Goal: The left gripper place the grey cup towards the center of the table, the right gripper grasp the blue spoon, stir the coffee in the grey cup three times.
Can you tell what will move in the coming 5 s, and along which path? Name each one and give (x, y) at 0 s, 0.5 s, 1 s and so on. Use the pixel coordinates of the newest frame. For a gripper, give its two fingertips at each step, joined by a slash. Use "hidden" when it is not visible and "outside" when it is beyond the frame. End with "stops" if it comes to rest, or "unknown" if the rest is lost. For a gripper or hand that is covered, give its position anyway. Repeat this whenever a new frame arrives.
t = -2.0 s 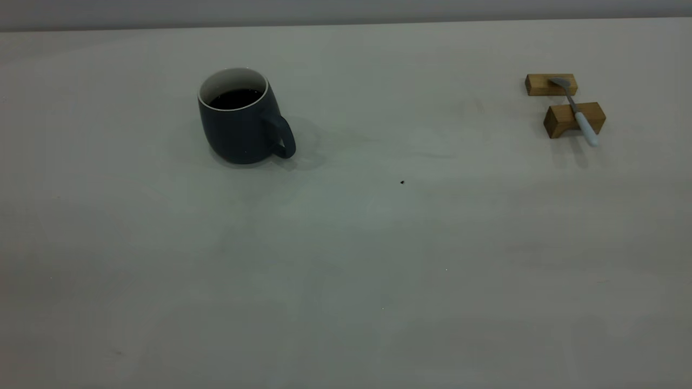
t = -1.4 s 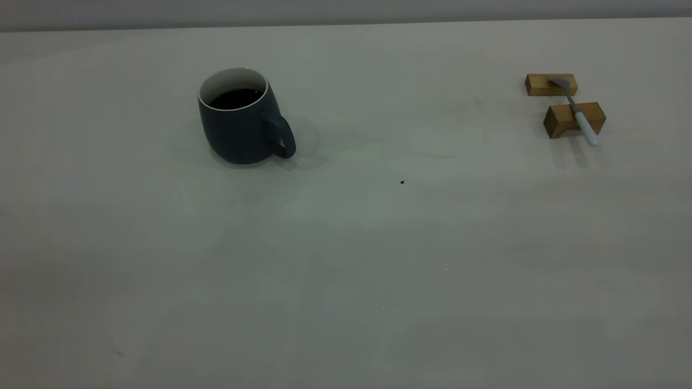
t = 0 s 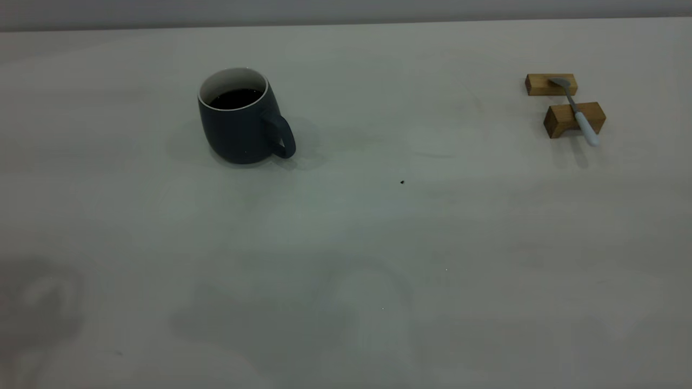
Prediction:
dark grey cup with coffee: (243, 116) (243, 116) (243, 116) (243, 116) (289, 113) (361, 113) (397, 111) stops
robot's left gripper: outside outside/(26, 51) (90, 51)/(108, 80) (186, 85)/(184, 116) (241, 97)/(238, 130) (320, 100)/(322, 133) (324, 101)/(328, 132) outside outside outside outside

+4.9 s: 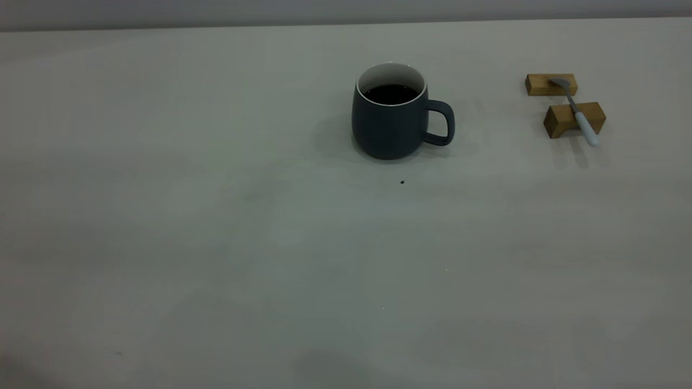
robot's right gripper: outside outside outside outside outside outside (640, 65)/outside (586, 97)/(630, 97) (571, 122)/(612, 121) (567, 141)/(607, 139) (569, 135)/(606, 132)

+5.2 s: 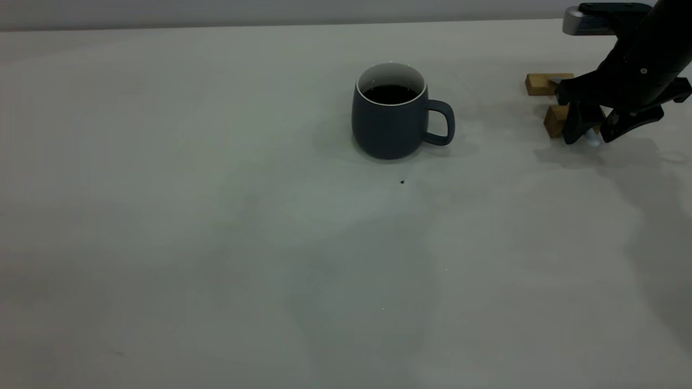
spoon with light blue handle: (576, 111) (554, 86) (532, 60) (506, 40) (469, 42) (431, 43) (400, 46) (402, 57) (403, 58) (404, 56) (405, 53)
robot's right gripper: (568, 137)/(605, 135) (572, 141)/(600, 139) (589, 101)/(595, 101) (478, 46)/(482, 53) outside outside (382, 24)/(381, 28) (376, 40)/(375, 44) (389, 52)/(387, 57) (374, 34)/(372, 38) (390, 30)/(389, 35)

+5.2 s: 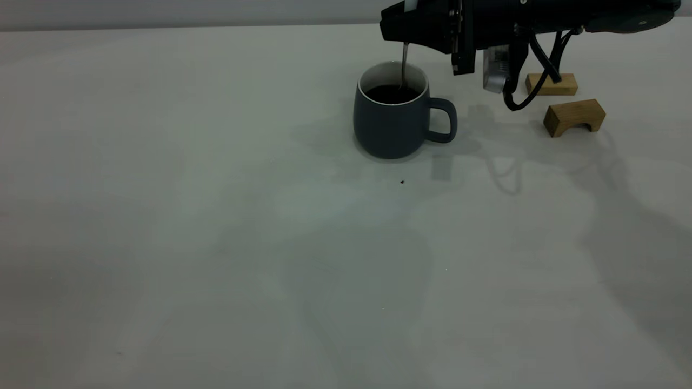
spoon with light blue handle: (405, 52) (400, 55) (396, 59) (391, 63) (389, 60) (387, 58) (387, 58) (397, 73) (412, 79) (422, 83) (422, 83)
robot's right gripper: (387, 23)/(386, 29) (349, 33)/(349, 38) (396, 34)/(395, 40) (373, 39)/(373, 44) (387, 27)/(386, 32) (387, 35)/(387, 41) (367, 32)/(366, 37) (382, 42)/(380, 52) (399, 57)/(413, 110) outside/(473, 22) outside

